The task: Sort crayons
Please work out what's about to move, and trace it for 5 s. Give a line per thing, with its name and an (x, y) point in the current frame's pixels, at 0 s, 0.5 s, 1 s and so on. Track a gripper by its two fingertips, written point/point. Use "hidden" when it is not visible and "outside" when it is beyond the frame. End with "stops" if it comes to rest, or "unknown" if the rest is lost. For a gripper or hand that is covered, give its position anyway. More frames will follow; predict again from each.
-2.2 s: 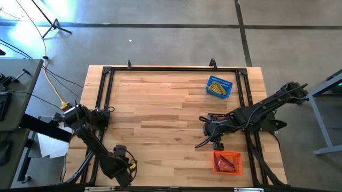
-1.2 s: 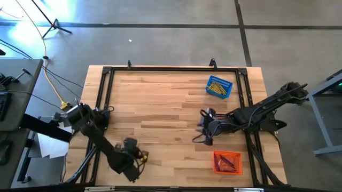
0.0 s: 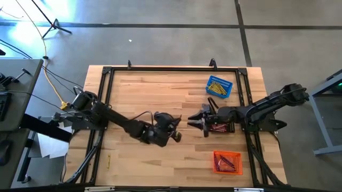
red crayon: (180, 118) (184, 118) (185, 118) (186, 119) (186, 121) hidden hidden hidden hidden (220, 126) (220, 126)
robot's left gripper: (180, 119)/(180, 119) (185, 119)/(185, 119) (186, 118)/(186, 118) (186, 122)/(186, 122) (186, 124)/(186, 124) (185, 127)/(186, 129) (184, 124)/(185, 126) (171, 136)/(172, 138) (121, 168)/(124, 169) (104, 167)/(107, 167) (107, 161)/(109, 161)
robot's right gripper: (188, 122)/(188, 119) (188, 124)/(187, 119) (185, 127)/(185, 122) (176, 129)/(176, 124) (176, 126)/(176, 126) (196, 119)/(196, 119) (220, 119)/(221, 118) (218, 127)/(220, 124) (205, 129)/(205, 125) (201, 127)/(201, 124) (199, 127)/(199, 123)

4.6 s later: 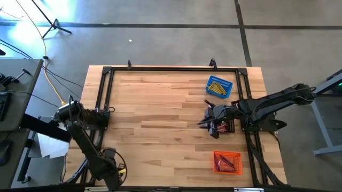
yellow crayon: hidden hidden hidden hidden (117, 161) (123, 159) hidden hidden (176, 124) (178, 123) (179, 126)
robot's left gripper: (105, 166)/(108, 167) (107, 161)/(109, 162) (107, 162)/(109, 162) (109, 163)/(111, 164) (118, 162)/(119, 163) (132, 156)/(132, 156) (161, 138)/(161, 138) (175, 123)/(175, 123) (178, 122)/(178, 122) (181, 120)/(181, 120) (182, 119)/(182, 119)
robot's right gripper: (200, 127)/(200, 124) (199, 127)/(199, 123) (199, 127)/(199, 123) (199, 127)/(199, 123) (199, 127)/(199, 123) (199, 127)/(199, 123) (195, 120)/(195, 117) (185, 119)/(185, 115) (182, 120)/(182, 114) stops

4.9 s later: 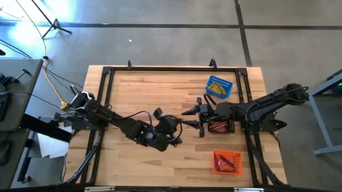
yellow crayon: (178, 123) (182, 135) (183, 139) (183, 139) hidden hidden hidden (177, 110) (178, 109) (179, 107) (191, 101)
robot's left gripper: (182, 118)/(182, 118) (180, 125)/(180, 125) (164, 140)/(164, 140) (154, 151)/(154, 151) (148, 158)/(148, 158) (148, 158)/(148, 158) (148, 158)/(148, 158) (148, 158)/(148, 158) (148, 158)/(148, 158) (148, 157)/(148, 157) (149, 153)/(149, 153)
robot's right gripper: (182, 121)/(181, 115) (183, 123)/(183, 120) (188, 133)/(188, 129) (185, 142)/(185, 137) (181, 142)/(181, 138) (179, 138)/(179, 134) (177, 117)/(178, 113) (178, 113)/(179, 109) (179, 113)/(179, 110) (180, 110)/(180, 110) (198, 89)/(198, 89)

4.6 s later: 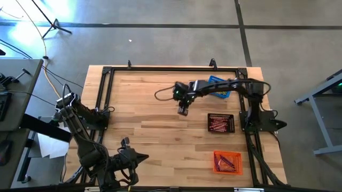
yellow crayon: (179, 107) (194, 99) (210, 92) (216, 89) stops
robot's left gripper: (149, 156)/(149, 156) (149, 153)/(149, 153) (151, 150)/(151, 150) (152, 148)/(152, 148) (152, 146)/(152, 146) (152, 145)/(152, 145) (153, 144)/(153, 144) (156, 139)/(156, 139) (163, 134)/(163, 134) (166, 137)/(166, 137) (145, 112)/(145, 112)
robot's right gripper: (180, 108)/(180, 108) (203, 85)/(204, 84) (218, 89)/(218, 88) (217, 86)/(219, 84) (215, 95)/(215, 93) (212, 104)/(211, 101) (210, 108)/(210, 106) (210, 117)/(210, 115) stops

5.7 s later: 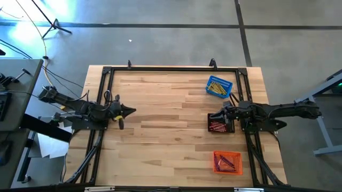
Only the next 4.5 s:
robot's left gripper: (136, 110)/(136, 110) (137, 119)/(137, 119) (135, 130)/(135, 130) stops

